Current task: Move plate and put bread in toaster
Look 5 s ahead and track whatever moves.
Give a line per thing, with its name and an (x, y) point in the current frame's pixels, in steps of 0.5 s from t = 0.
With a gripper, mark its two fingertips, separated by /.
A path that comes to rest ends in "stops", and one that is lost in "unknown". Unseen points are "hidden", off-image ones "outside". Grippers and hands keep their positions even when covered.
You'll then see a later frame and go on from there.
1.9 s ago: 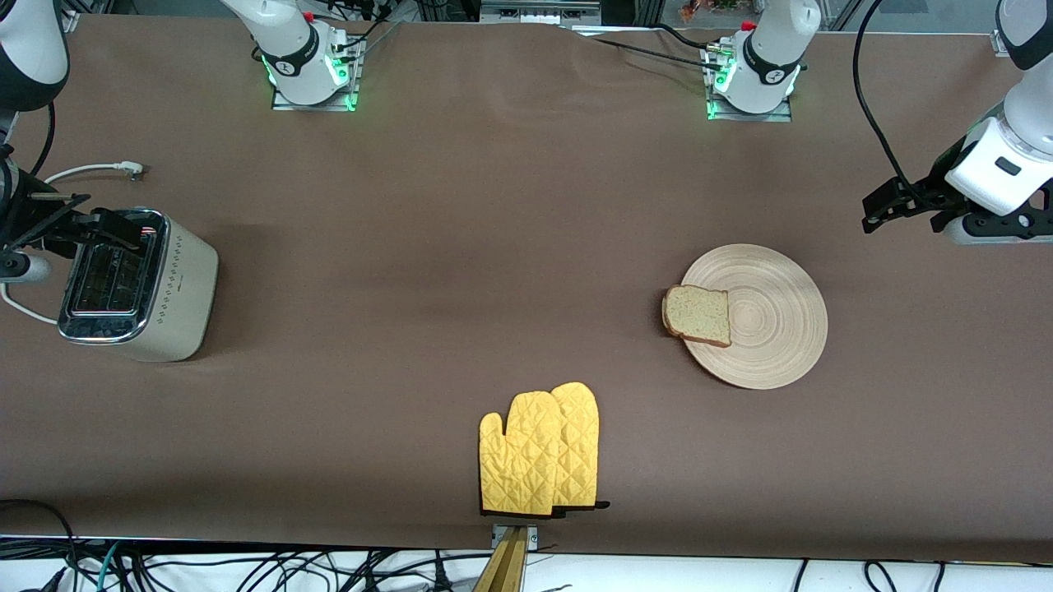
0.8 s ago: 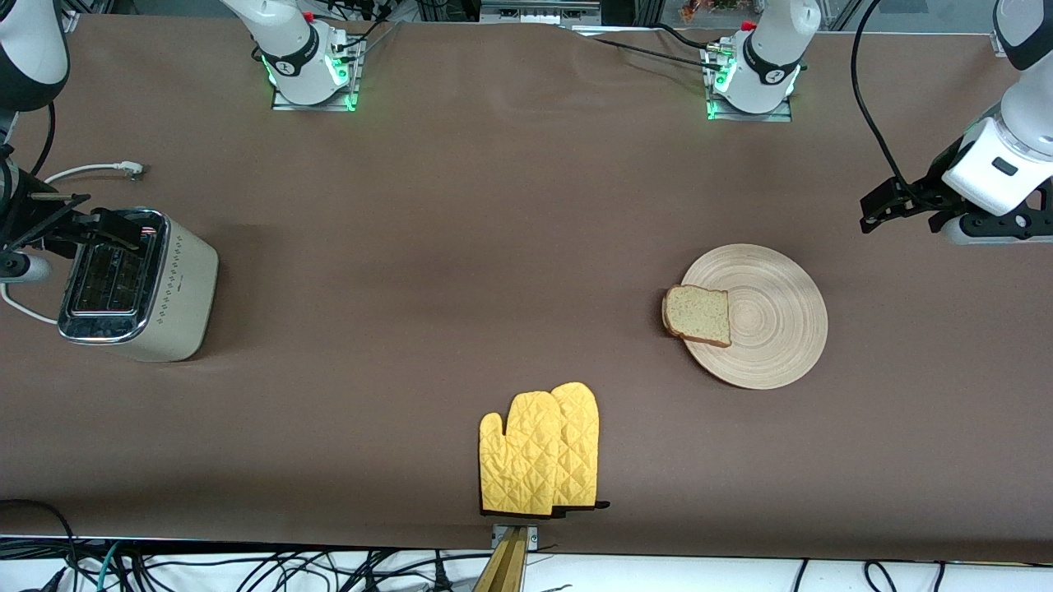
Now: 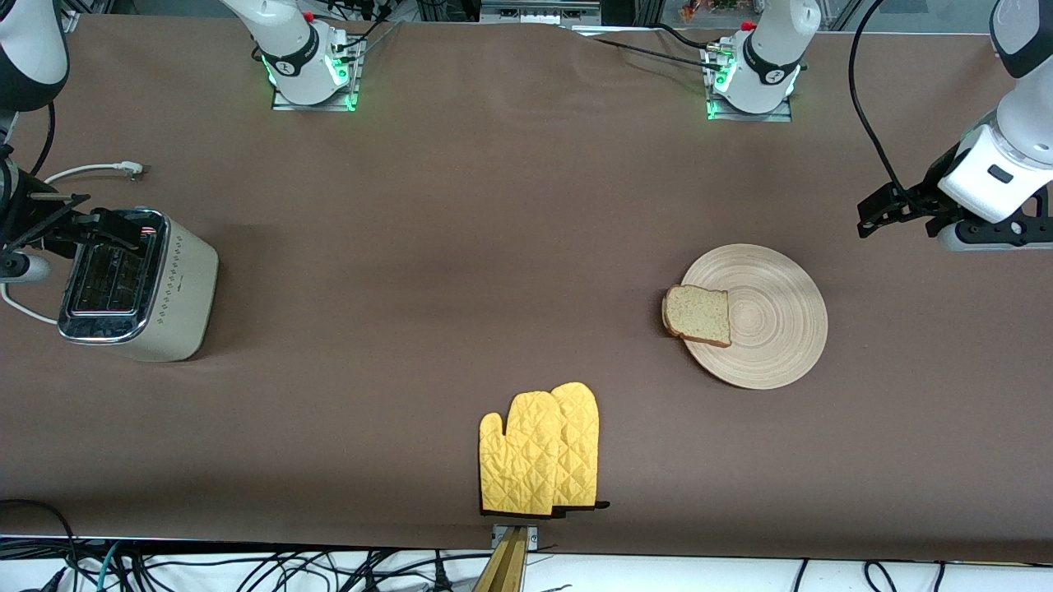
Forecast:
robot's left gripper: (862, 231)/(925, 229) (862, 232)/(925, 230) (862, 231)/(925, 230) (862, 232)/(925, 230) (862, 231)/(924, 230) (859, 232)/(922, 231) (846, 250)/(905, 247) (881, 284)/(923, 279) (888, 303)/(905, 307) (852, 313)/(857, 323) (825, 310)/(827, 322)

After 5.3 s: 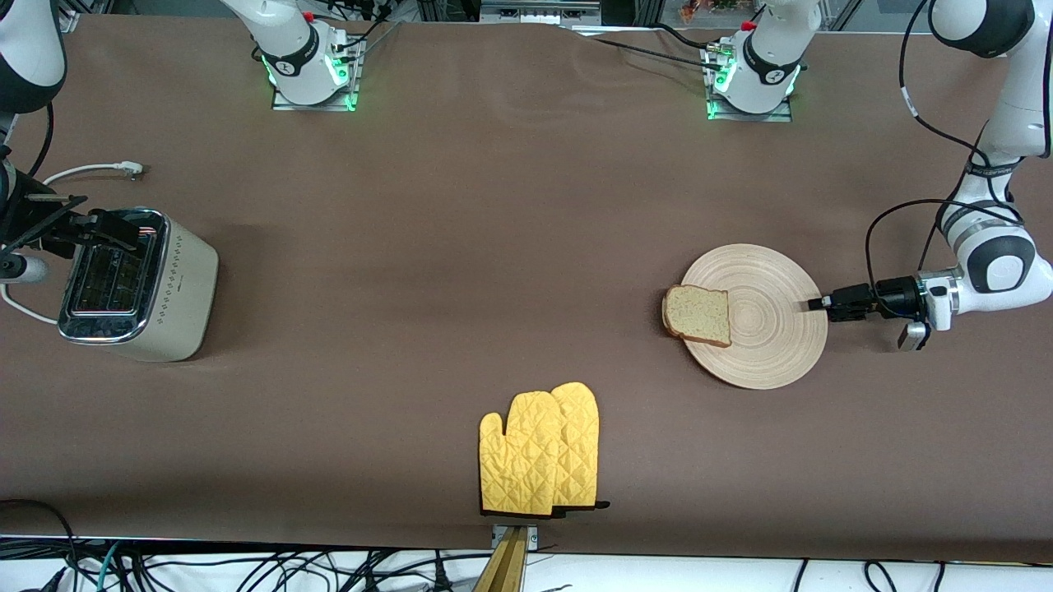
round wooden plate: (754, 316) (754, 316) (754, 316) (755, 315) (750, 320) (715, 324) (654, 330) (604, 326) (569, 316) (551, 301) (546, 298)
slice of bread: (698, 314) (697, 314) (696, 313) (700, 293) (693, 299) (658, 300) (598, 309) (548, 311) (514, 303) (500, 288) (497, 286)
robot's left gripper: (809, 305)/(809, 314) (802, 307)/(803, 310) (803, 308)/(803, 309) (804, 308)/(804, 309) (811, 313)/(811, 314) (773, 318)/(773, 319) (708, 321)/(708, 322) (661, 311)/(661, 312) (615, 301)/(615, 301) (603, 288)/(604, 289) (599, 288)/(604, 293)

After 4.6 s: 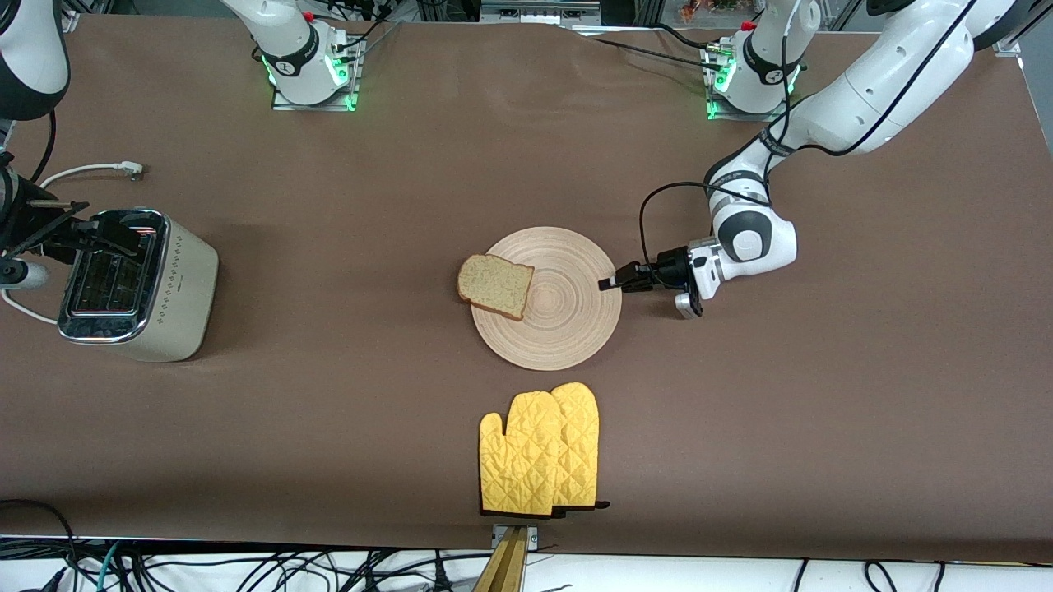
robot's left gripper: (599, 287)/(600, 287) (602, 290)/(610, 296) (628, 293)/(641, 304) (662, 296)/(678, 307) (715, 302)/(737, 313) (786, 299)/(819, 311) (842, 298)/(891, 310) (901, 297)/(963, 306) (906, 279)/(976, 288) (891, 257)/(957, 262) (888, 249)/(953, 254)
robot's right gripper: (76, 258)/(139, 258) (90, 263)/(151, 263) (172, 273)/(216, 271) (260, 278)/(292, 279) (348, 272)/(375, 276) (393, 268)/(418, 273) (418, 264)/(439, 267) (445, 260)/(468, 263) (445, 272)/(468, 268) (450, 279)/(472, 274) (460, 282)/(478, 278)

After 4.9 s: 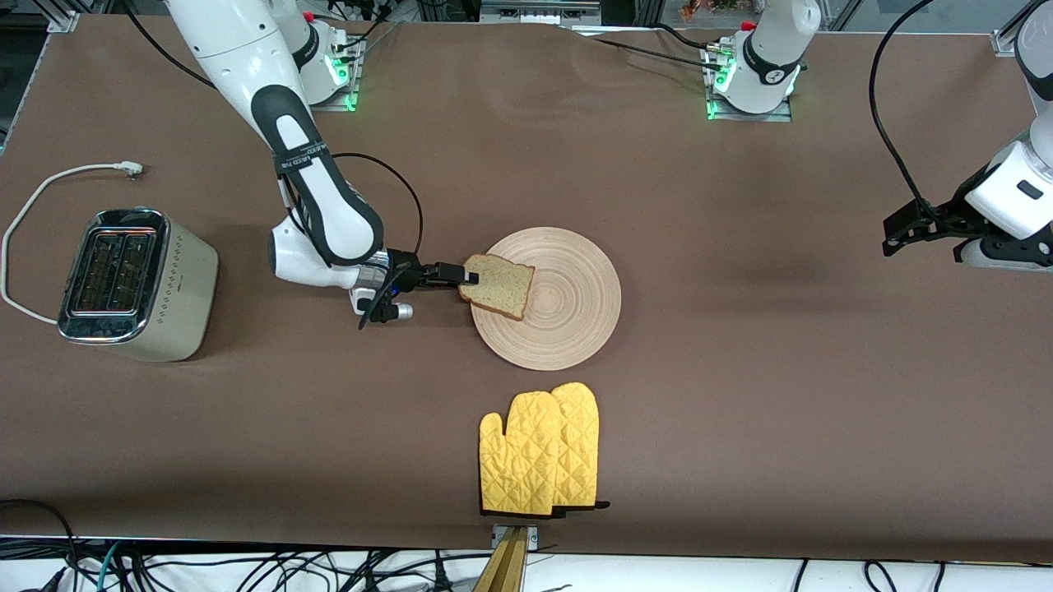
slice of bread: (497, 286) (500, 286) (502, 288) (497, 291) (466, 288) (326, 267) (186, 245) (104, 231) (67, 230) (55, 237) (64, 248)
robot's right gripper: (459, 282)/(477, 278) (470, 284)/(480, 281) (474, 284)/(478, 283) (476, 286)/(478, 285) (461, 286)/(463, 285) (325, 276)/(328, 275) (166, 248)/(170, 247) (62, 220)/(66, 220) (42, 227)/(47, 228) (22, 233)/(27, 233) (41, 247)/(46, 247)

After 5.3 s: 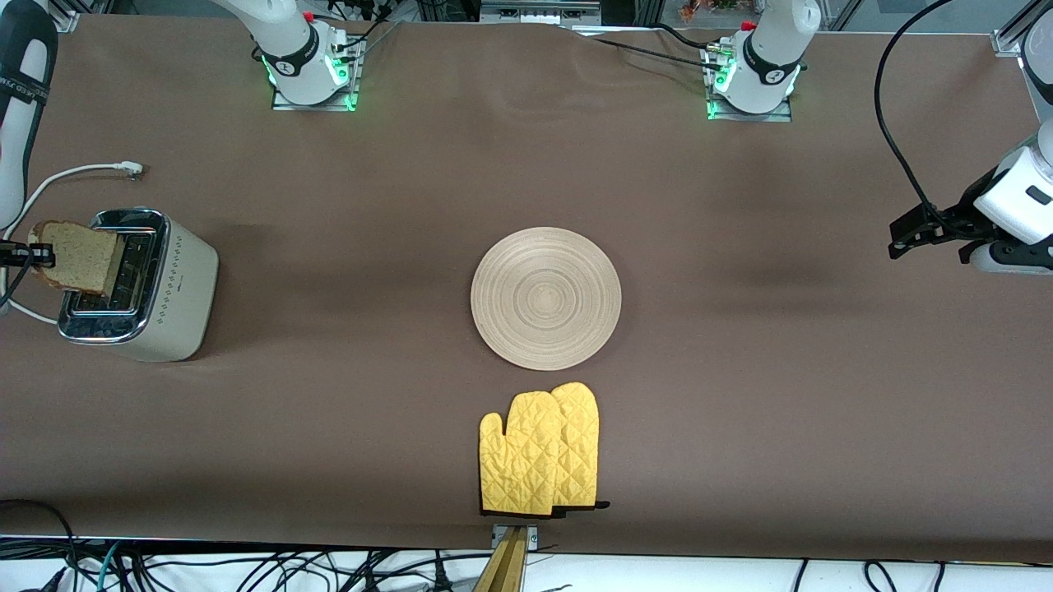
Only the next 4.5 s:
slice of bread: (76, 257) (66, 266) (78, 273) (85, 275) stops
robot's right gripper: (47, 259)/(52, 259) (35, 265)/(40, 265) (55, 277)/(59, 277) (48, 283)/(84, 284) (60, 306)/(117, 301) (115, 313)/(174, 296) (96, 295)/(162, 275) (73, 254)/(140, 238) (83, 249)/(148, 236) (84, 251)/(148, 237)

